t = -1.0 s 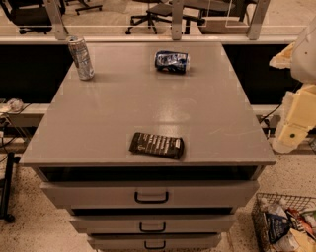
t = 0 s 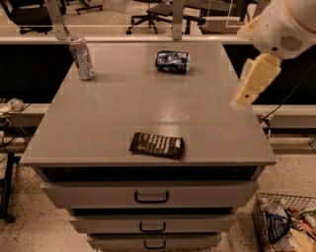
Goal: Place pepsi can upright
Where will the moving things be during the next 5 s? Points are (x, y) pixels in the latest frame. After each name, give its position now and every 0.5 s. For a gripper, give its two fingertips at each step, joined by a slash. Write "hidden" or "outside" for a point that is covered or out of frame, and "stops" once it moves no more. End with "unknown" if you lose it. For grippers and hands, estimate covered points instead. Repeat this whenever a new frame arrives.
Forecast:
blue pepsi can: (172, 62) (172, 62) (172, 62) (172, 62) (172, 62) (172, 62) (172, 62) (172, 63) (171, 64) (181, 56) (191, 51)
robot gripper: (236, 106)/(238, 33) (213, 92)/(218, 34) (190, 79)/(198, 35) (172, 69)/(182, 37) (162, 68)/(173, 40) (159, 71)/(170, 43) (156, 74)/(167, 46) (155, 75)/(164, 49) (158, 72)/(164, 53) (165, 62)/(172, 45) (174, 54)/(181, 39)

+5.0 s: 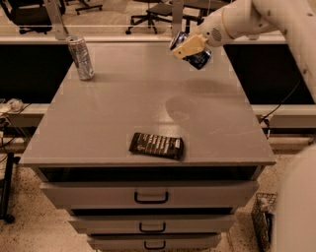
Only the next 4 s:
blue pepsi can: (191, 51) (198, 49) (197, 52) (195, 60) (196, 68) (198, 73) (200, 74) stops
robot gripper: (174, 54)/(181, 39) (183, 50)/(191, 34) (185, 51)/(193, 37) (185, 59)/(192, 46) (187, 66)/(194, 55) (190, 72)/(197, 60) (192, 75)/(200, 63) (200, 80)/(209, 65) (223, 93)/(233, 64)

